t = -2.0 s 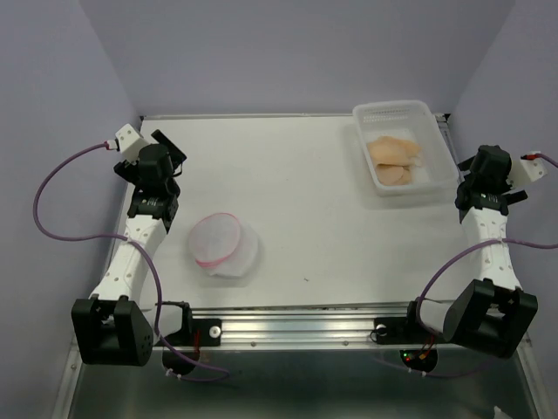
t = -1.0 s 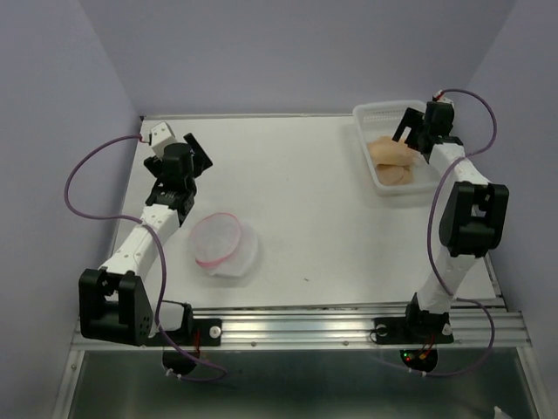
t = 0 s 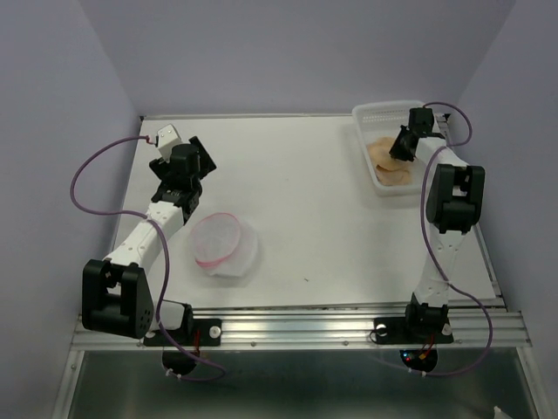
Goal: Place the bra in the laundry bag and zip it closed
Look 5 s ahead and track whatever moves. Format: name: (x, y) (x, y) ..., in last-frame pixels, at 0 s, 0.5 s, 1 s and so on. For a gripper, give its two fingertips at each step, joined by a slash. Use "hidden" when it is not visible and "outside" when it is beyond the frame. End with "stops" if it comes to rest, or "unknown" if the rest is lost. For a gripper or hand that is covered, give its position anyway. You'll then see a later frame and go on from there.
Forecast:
beige bra: (393, 161) (394, 159) (387, 124) (345, 122) (289, 169) (281, 182) (297, 183) (297, 183) (297, 183) (299, 180) (302, 172)
robot's left gripper: (176, 172)/(202, 158) (174, 172)/(200, 158) (176, 169)/(201, 154) (181, 164)/(207, 149) (181, 159)/(206, 143) (182, 159)/(208, 143) (193, 157)/(219, 144) (235, 172)/(261, 164) (244, 193)/(269, 185) (235, 193)/(258, 181) (215, 189)/(236, 172)
robot's right gripper: (394, 156)/(394, 156) (401, 145)/(401, 145) (407, 101)/(407, 101) (373, 78)/(373, 78) (292, 151)/(292, 151) (299, 145)/(299, 145) (324, 163)/(338, 170) (311, 154)/(335, 156) (314, 182)/(336, 171) (279, 219)/(291, 195) (283, 203)/(286, 197)

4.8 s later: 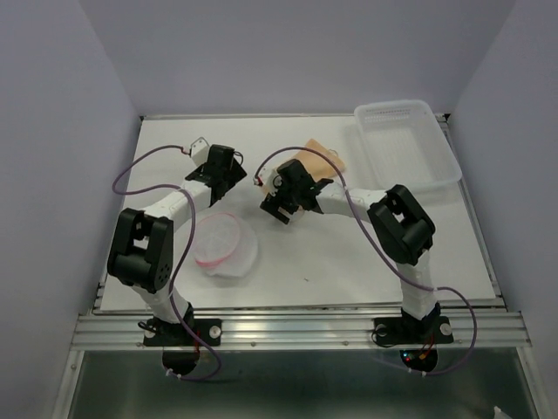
beige bra: (302, 174) (304, 168) (275, 171) (292, 177) (303, 179) (303, 176) (292, 180) (286, 183) (288, 183) stops
robot's left gripper: (216, 190)/(237, 173) (212, 190)/(233, 175) (207, 174)/(230, 158) (206, 170)/(230, 154) (245, 172)/(271, 164) (263, 180)/(278, 175) (264, 187)/(276, 183) (265, 190)/(276, 186) (257, 184)/(268, 178) (259, 173)/(271, 167) (263, 181)/(275, 175)
robot's right gripper: (277, 214)/(288, 192) (290, 193)/(290, 193) (274, 155)/(274, 155) (315, 144)/(315, 144) (330, 166)/(330, 166) (335, 164)/(335, 164) (309, 161)/(309, 161) (287, 179)/(287, 179) (279, 191)/(291, 185) (283, 161)/(301, 153) (295, 173)/(300, 170)

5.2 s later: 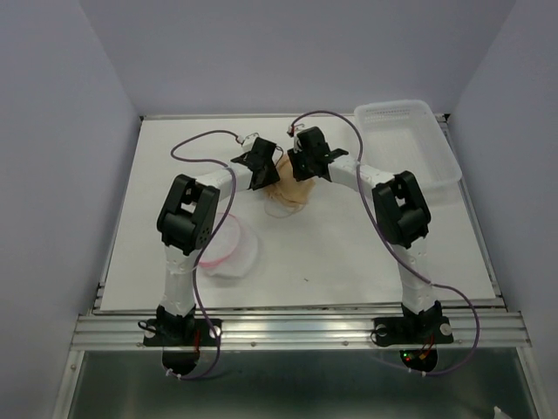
beige bra: (290, 182) (297, 177) (303, 176) stops
white mesh laundry bag with pink trim: (223, 245) (223, 245) (223, 245) (223, 245) (223, 245) (221, 248) (233, 244) (266, 223) (273, 215) (275, 214) (281, 216)
robot's left gripper: (263, 184)/(274, 179) (277, 172)/(280, 171) (273, 171)/(291, 167) (185, 188)/(208, 170) (168, 228)/(189, 205) (171, 231)/(192, 209) (179, 242)/(200, 220) (201, 239)/(220, 219) (233, 211)/(258, 204) (249, 204)/(277, 206) (253, 200)/(278, 202)
robot's right gripper: (294, 176)/(299, 173) (306, 161)/(316, 158) (311, 154)/(327, 151) (276, 191)/(296, 180) (226, 229)/(243, 215) (231, 224)/(231, 224) (243, 215)/(243, 215) (281, 201)/(281, 201) (280, 183)/(280, 183) stops

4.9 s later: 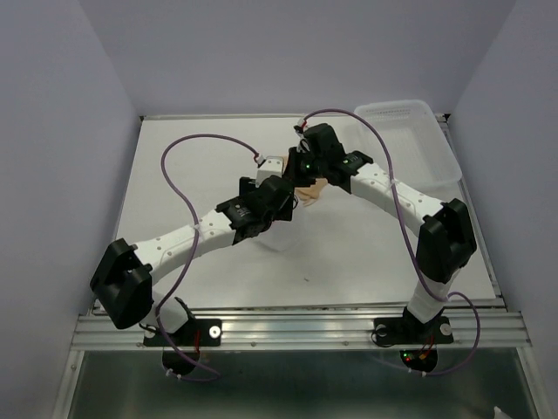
white mesh laundry bag with pink trim: (276, 215) (296, 219) (292, 205) (280, 190) (266, 177) (262, 183) (262, 184) (264, 186) (268, 171) (251, 167) (254, 184)
robot's left gripper: (254, 201)/(282, 204) (262, 201)/(262, 201) (254, 195)/(254, 195) (243, 181)/(243, 181) (234, 180)/(234, 180) (240, 196)/(240, 196) (240, 195)/(240, 195) (229, 202)/(229, 202) (225, 188)/(225, 188) (211, 187)/(211, 187) (209, 199)/(209, 199)
robot's right gripper: (278, 184)/(278, 184) (275, 186)/(275, 186) (283, 184)/(304, 182) (282, 197)/(296, 195) (289, 205)/(306, 203) (269, 193)/(285, 199) (268, 198)/(277, 202) (295, 200)/(295, 200) (298, 170)/(298, 170) (298, 194)/(298, 194) (296, 199)/(296, 199)

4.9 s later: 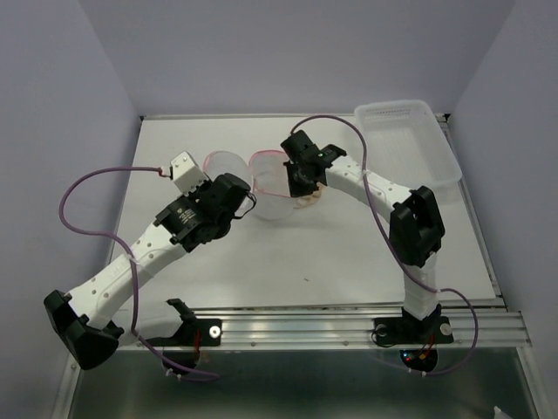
beige bra: (302, 174) (302, 174) (302, 174) (302, 174) (302, 174) (302, 174) (301, 176) (298, 178) (294, 160) (283, 147) (267, 150)
white mesh laundry bag with pink trim: (255, 183) (253, 185) (249, 185) (243, 180) (240, 177) (245, 175) (247, 175) stops
robot's left gripper: (210, 195)/(210, 195) (208, 200)/(208, 200) (207, 187)/(207, 187) (208, 181)/(208, 181) (209, 183)/(209, 183) (211, 180)/(211, 180) (213, 180)/(213, 180) (214, 180)/(214, 180) (215, 180)/(215, 180) stops
robot's right gripper: (297, 195)/(297, 195) (289, 202)/(295, 201) (278, 199)/(298, 195) (267, 188)/(292, 179) (305, 161)/(328, 156) (308, 165)/(329, 157) (306, 174)/(325, 168) (309, 176)/(309, 176) (315, 166)/(316, 166) (293, 147)/(294, 147) (279, 139)/(279, 138)

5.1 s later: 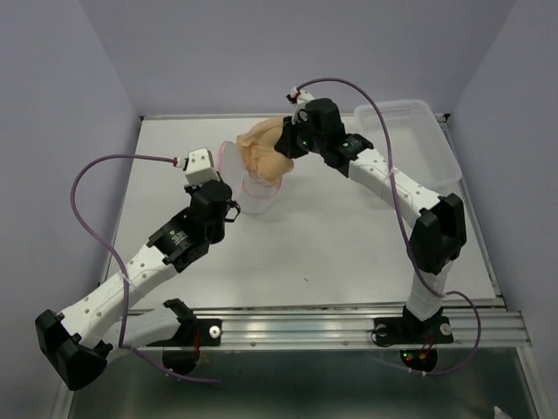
beige bra: (266, 152) (269, 167) (263, 175) (255, 183) (252, 186) (251, 187) (249, 186) (249, 186) (249, 186) (251, 186) (275, 175)
robot's right gripper: (275, 146)/(276, 146) (279, 164)/(280, 164) (265, 174)/(266, 174) (254, 187)/(255, 187) (245, 187)/(246, 187) (244, 192)/(260, 188) (251, 169)/(272, 162) (261, 181)/(278, 179) (262, 186)/(270, 185) (263, 184)/(263, 184) (286, 150)/(286, 150)

